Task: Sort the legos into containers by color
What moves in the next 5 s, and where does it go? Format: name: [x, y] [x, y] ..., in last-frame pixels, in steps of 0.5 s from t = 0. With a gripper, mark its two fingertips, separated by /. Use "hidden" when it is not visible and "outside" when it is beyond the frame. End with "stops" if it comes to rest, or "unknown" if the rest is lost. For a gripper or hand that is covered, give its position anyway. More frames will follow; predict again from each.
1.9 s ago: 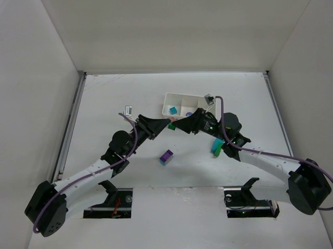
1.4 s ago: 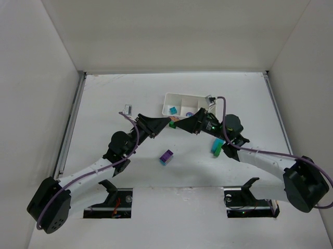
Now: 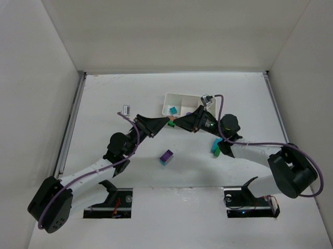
small green lego brick: [171, 123] [172, 121] [173, 118] [174, 115] [176, 114] [176, 114] stops
purple lego with orange patch: [173, 119] [174, 117] [175, 113] [176, 111] [177, 111] [177, 110] [178, 110] [179, 111] [180, 113] [183, 112] [183, 111]
robot's left gripper: [167, 119]/[168, 118] [167, 118]/[169, 118] [158, 117]/[163, 115] [166, 124]/[177, 129] [168, 119]/[181, 125] [173, 116]/[180, 120] [175, 116]/[182, 120] [177, 118]/[180, 120] [173, 122]/[176, 124] [168, 124]/[172, 127] [172, 124]/[182, 130]
robot's right gripper: [174, 120]/[173, 122] [174, 120]/[173, 121] [176, 113]/[175, 116] [179, 109]/[177, 114] [180, 108]/[178, 114] [179, 109]/[178, 115] [181, 109]/[179, 115] [181, 110]/[179, 116] [183, 110]/[181, 114] stops

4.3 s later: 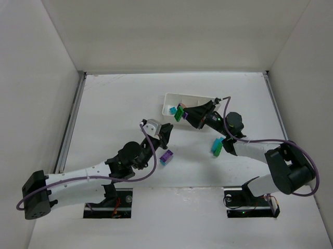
small green lego brick: [179, 114] [179, 114] [179, 113] [179, 113] [176, 113] [172, 113] [170, 115] [170, 122] [172, 127] hidden hidden
robot's left gripper: [170, 123]/[172, 124] [172, 127]/[182, 133] [175, 118]/[186, 126] [175, 114]/[184, 121] [178, 114]/[183, 118] [170, 117]/[175, 121] [166, 120]/[172, 122] [170, 130]/[175, 132] [172, 131]/[177, 132] [196, 115]/[201, 116] [206, 109]/[212, 110]
robot's right gripper: [184, 109]/[182, 113] [183, 109]/[181, 114] [183, 109]/[181, 114] [183, 111]/[182, 115] [184, 111]/[182, 115] [188, 110]/[186, 114] [190, 99]/[191, 102] [190, 103]/[194, 105] [190, 102]/[197, 106] [225, 115]/[225, 115] [229, 129]/[230, 130]

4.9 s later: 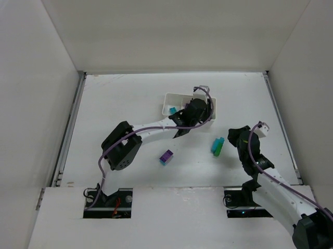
purple lego brick: [166, 156] [166, 156] [166, 156] [166, 156] [166, 156] [166, 156] [166, 156] hidden hidden hidden [182, 126]
rounded teal lego brick: [166, 159] [166, 159] [166, 159] [166, 159] [166, 159] [166, 159] [166, 159] [169, 160] [171, 160] hidden [176, 129]
robot's left gripper: [206, 110]/[211, 111] [205, 110]/[210, 110] [201, 109]/[210, 111] [191, 105]/[203, 107] [157, 120]/[162, 120] [135, 136]/[142, 134] [135, 138]/[141, 136] [135, 139]/[141, 136] [137, 141]/[143, 138] [139, 142]/[147, 138] [152, 134]/[158, 130]
robot's right gripper: [230, 129]/[231, 129] [229, 127]/[230, 129] [227, 127]/[230, 130] [221, 131]/[223, 132] [192, 135]/[195, 135] [162, 148]/[178, 143] [160, 157]/[176, 153] [162, 155]/[173, 153] [168, 156]/[180, 153] [172, 154]/[178, 153] [181, 127]/[186, 128]

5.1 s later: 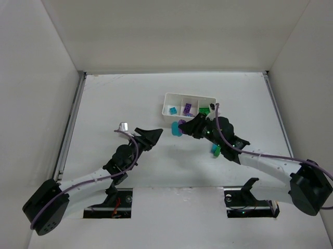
purple lego brick: [182, 126] [174, 126] [177, 124] [182, 120] [186, 113] [188, 109] hidden [187, 105] stops
rounded teal lego brick: [176, 129] [168, 128] [161, 126] [150, 123] [156, 129] [160, 133] [161, 128] [166, 113] [172, 108] [171, 107] [170, 103]
robot's left gripper: [156, 133]/[161, 129] [165, 132]/[168, 129] [165, 129]/[166, 126] [149, 124]/[150, 122] [158, 133]/[161, 132] [157, 134]/[161, 133] [157, 131]/[161, 130] [162, 114]/[167, 113] [171, 110]/[177, 109] [169, 109]/[175, 109] [169, 103]/[175, 102]
robot's right gripper: [179, 125]/[183, 127] [172, 124]/[173, 126] [170, 124]/[170, 127] [180, 118]/[180, 121] [188, 101]/[192, 103] [189, 107]/[194, 108] [183, 104]/[196, 107] [209, 117]/[210, 117] [216, 129]/[218, 130] [213, 130]/[215, 130] [212, 131]/[214, 131]

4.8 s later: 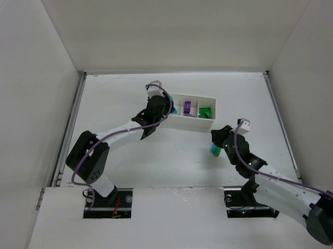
long green lego brick: [219, 149] [219, 149] [219, 149] [215, 151] [213, 151] hidden [198, 144] [198, 144] [198, 144] [198, 144] [186, 142]
long teal lego brick: [217, 144] [217, 144] [217, 144] hidden hidden hidden [203, 143] [203, 143] [203, 143] [203, 143] [191, 140]
robot's left gripper: [166, 103]/[172, 102] [169, 101]/[178, 101] [169, 106]/[182, 107] [161, 134]/[173, 134] [157, 135]/[168, 134] [162, 139]/[173, 138] [186, 131]/[197, 134] [187, 134]/[199, 137] [190, 140]/[200, 143] [192, 139]/[198, 141] [179, 137]/[185, 139]
robot's right gripper: [212, 130]/[214, 131] [210, 130]/[216, 132] [213, 133]/[226, 139] [209, 141]/[221, 147] [200, 147]/[210, 149] [196, 137]/[210, 139] [216, 140]/[221, 143] [208, 140]/[214, 143] [210, 131]/[216, 135] [210, 137]/[217, 141] [200, 136]/[210, 140]

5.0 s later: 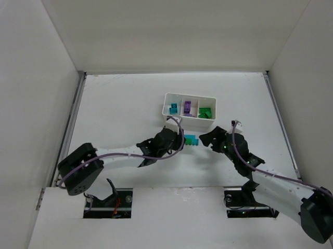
long green lego brick: [186, 142] [183, 147] [181, 150] [181, 151] [180, 150] [179, 147] [178, 139] [172, 127] [167, 125] [166, 124] [169, 124]
long teal lego brick: [190, 140] [189, 147] [187, 151] [186, 151] [185, 151] [185, 149] [184, 141] [179, 130] [174, 129] [173, 129] [176, 129]
robot's left gripper: [179, 137]/[185, 139] [177, 140]/[182, 144] [177, 144]/[181, 148] [176, 144]/[181, 149] [175, 143]/[180, 148] [172, 135]/[183, 144] [164, 128]/[177, 131] [161, 132]/[169, 129] [165, 130]/[171, 128] [166, 127]/[169, 126] [169, 128]/[172, 127]
robot's right gripper: [200, 136]/[210, 140] [188, 140]/[195, 141] [185, 145]/[188, 145] [183, 147]/[187, 148] [183, 146]/[185, 147] [182, 143]/[184, 144] [183, 136]/[184, 137] [178, 124]/[179, 126] [172, 125]/[173, 127] [172, 123]/[172, 126] [176, 123]/[176, 125]

